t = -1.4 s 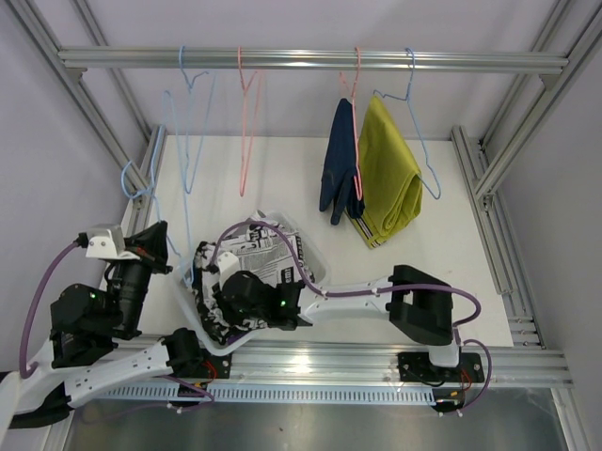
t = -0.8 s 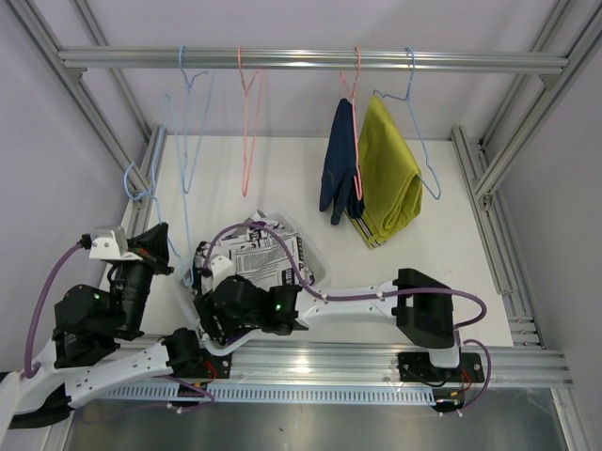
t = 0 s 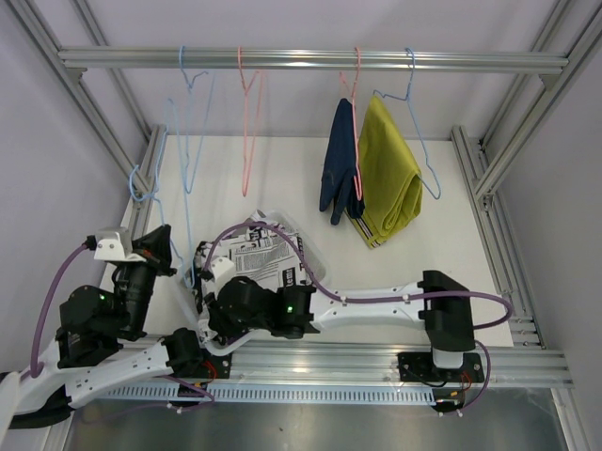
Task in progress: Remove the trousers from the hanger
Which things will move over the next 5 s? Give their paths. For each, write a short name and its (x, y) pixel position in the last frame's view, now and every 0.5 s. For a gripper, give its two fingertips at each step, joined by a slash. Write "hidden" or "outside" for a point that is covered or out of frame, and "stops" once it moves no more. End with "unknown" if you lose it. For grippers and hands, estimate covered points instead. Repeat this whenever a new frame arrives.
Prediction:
light blue wire hanger: (169, 194) (172, 195) (175, 196) (177, 197) (178, 197) (179, 197) (180, 198) (184, 199) (190, 201) (192, 201) (194, 202)
robot's left gripper: (167, 224)/(167, 224) (168, 224)/(168, 224) (170, 225)/(170, 225) (175, 226)/(175, 226) (175, 226)/(175, 226) (176, 226)/(176, 226) (177, 227)/(177, 227) (181, 227)/(181, 227) (186, 227)/(186, 227) stops
robot's right gripper: (211, 324)/(214, 320) (220, 327)/(223, 326) (219, 267)/(220, 266) (226, 280)/(226, 279) (230, 277)/(231, 277) (254, 279)/(255, 279) (257, 283)/(257, 283) (246, 282)/(246, 282) (247, 282)/(247, 282) (235, 274)/(235, 273) (236, 284)/(236, 284)

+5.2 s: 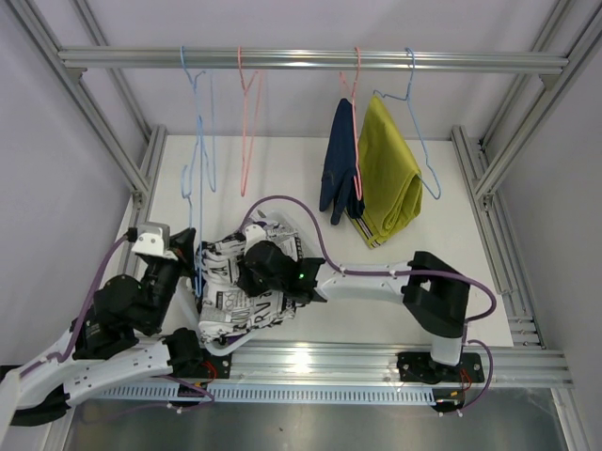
light blue wire hanger: (196, 202) (185, 198) (169, 194) (172, 186) (214, 189) (260, 187) (288, 167) (288, 143) (291, 125) (295, 119) (297, 126)
robot's left gripper: (193, 228)/(193, 228) (185, 214)/(185, 214) (161, 206)/(161, 206) (138, 184)/(138, 184) (212, 198)/(212, 198) (256, 187)/(256, 187) (289, 160)/(289, 160) (286, 131)/(286, 131) (289, 115)/(289, 115) (293, 105)/(293, 105) (295, 118)/(295, 118)
robot's right gripper: (239, 283)/(239, 283) (275, 269)/(276, 268) (320, 268)/(322, 267) (346, 266)/(348, 265) (362, 263)/(365, 262) (364, 264)/(367, 263) (364, 264)/(367, 263) (361, 265)/(364, 264) stops

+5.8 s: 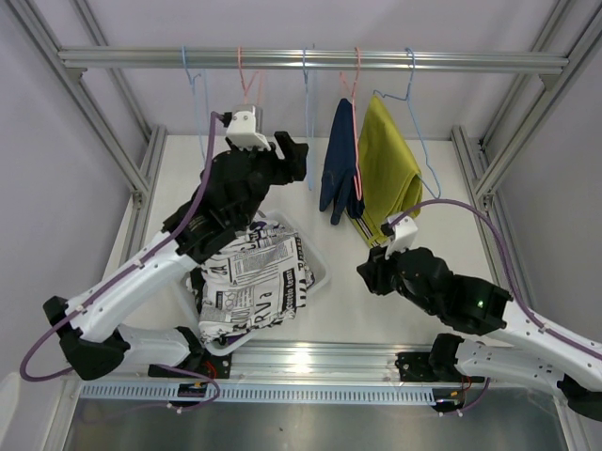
navy blue trousers: (341, 165) (341, 165) (341, 165) (343, 166) (346, 168) (345, 171) (346, 165) (349, 158) (346, 164) (319, 187) (270, 209)
pink wire hanger: (354, 126) (354, 126) (354, 126) (356, 126) (359, 126) (357, 126) (354, 124) (354, 119) (350, 119) (320, 133) (273, 145)
robot's left gripper: (275, 145)/(305, 144) (285, 139)/(323, 145) (346, 125)/(375, 132) (355, 133)/(382, 137) (368, 132)/(388, 135) (374, 138)/(383, 138) (371, 136)/(371, 136) (375, 132)/(375, 132) (367, 127)/(367, 127) (329, 148)/(329, 148) (273, 163)/(273, 163)
robot's right gripper: (358, 267)/(367, 263) (368, 246)/(405, 234) (406, 235)/(446, 230) (417, 236)/(459, 233) (417, 239)/(458, 236) (417, 240)/(458, 237) (413, 240)/(453, 237) (411, 241)/(451, 237) (413, 243)/(451, 239) (399, 240)/(437, 235) (375, 234)/(411, 226)

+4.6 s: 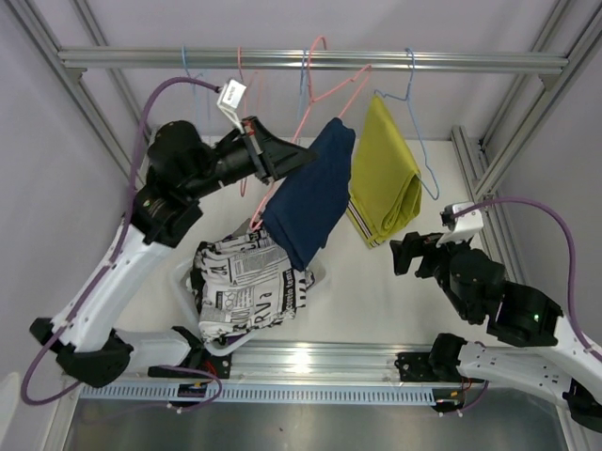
navy blue trousers: (310, 195) (255, 214) (270, 245) (279, 261) (280, 262) (278, 259) (280, 256) (284, 250) (286, 246) (290, 240) (301, 233)
pink wire hanger: (309, 137) (260, 148) (276, 186) (284, 205) (284, 206) (280, 205) stops
robot's left gripper: (315, 152)/(315, 152) (266, 169)/(266, 169) (275, 214)/(275, 214) (279, 219)/(279, 219) (273, 218)/(273, 218) (271, 218)/(271, 218) stops
robot's right gripper: (392, 240)/(430, 233) (369, 234)/(406, 225) (355, 237)/(389, 227) (294, 267)/(324, 245) (249, 301)/(278, 272) (242, 304)/(272, 276) (262, 279)/(286, 264) (259, 258)/(289, 244) (271, 247)/(272, 246) (293, 227)/(293, 227) (320, 211)/(320, 211)

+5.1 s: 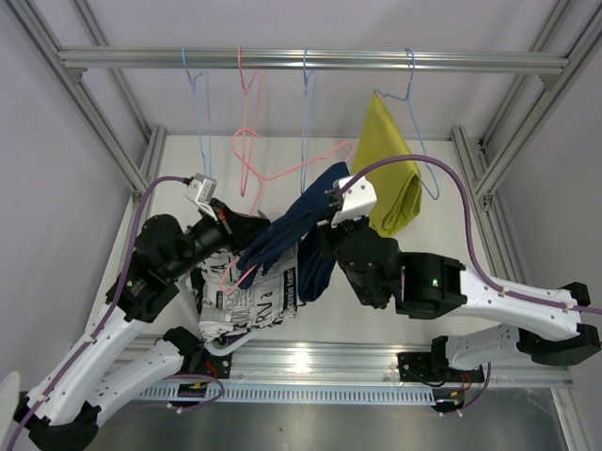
navy blue trousers: (303, 232) (346, 224) (389, 209) (398, 217) (357, 235) (309, 250) (285, 256) (271, 268) (260, 283) (256, 287) (256, 288)
pink wire hanger: (278, 204) (293, 220) (307, 236) (283, 222) (223, 182) (181, 172) (152, 177) (140, 179) (139, 179) (147, 179) (149, 179)
robot's left gripper: (268, 219)/(268, 219) (284, 230)/(284, 230) (297, 245)/(297, 245) (285, 239)/(285, 239) (217, 214)/(217, 214) (186, 208)/(186, 208) (159, 211)/(159, 211) (149, 211)/(149, 211) (149, 211)/(149, 211) (155, 211)/(155, 211) (157, 211)/(157, 211)
robot's right gripper: (322, 210)/(322, 210) (374, 180)/(374, 180) (412, 158)/(412, 158) (437, 162)/(437, 162) (372, 185)/(372, 185) (298, 212)/(298, 212) (251, 235)/(251, 235) (222, 272)/(222, 272) (218, 310)/(218, 310) (204, 331)/(227, 306) (206, 328)/(216, 316)

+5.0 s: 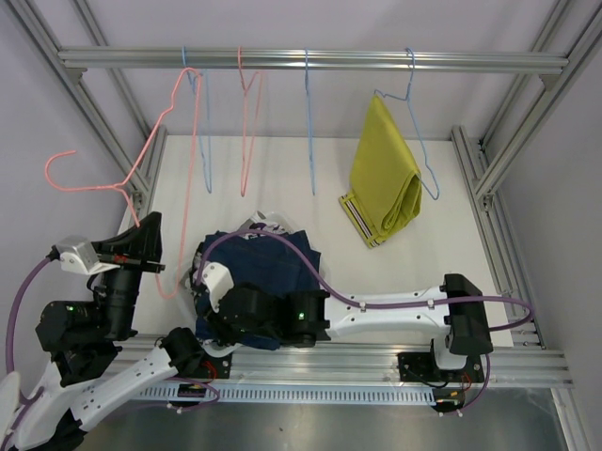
pink wire hanger: (150, 179) (159, 179) (161, 179) (165, 180) (169, 180) (175, 180) (206, 175) (272, 162) (299, 164) (319, 141) (345, 125)
robot's left gripper: (157, 211)/(157, 211) (165, 211)/(165, 211) (166, 211)/(166, 211) (170, 211)/(170, 211) (173, 211)/(173, 211) (176, 210)/(176, 210) (195, 211)/(195, 211) (259, 183)/(259, 183) (281, 181)/(281, 181) (316, 154)/(316, 154) (321, 139)/(321, 139)
robot's right gripper: (208, 327)/(215, 317) (222, 326)/(225, 322) (227, 305)/(230, 301) (241, 283)/(244, 280) (242, 285)/(245, 283) (251, 279)/(258, 273) (316, 255)/(316, 255) (392, 249)/(393, 248) (415, 250)/(416, 249) (412, 254)/(414, 254) (412, 256)/(414, 255)

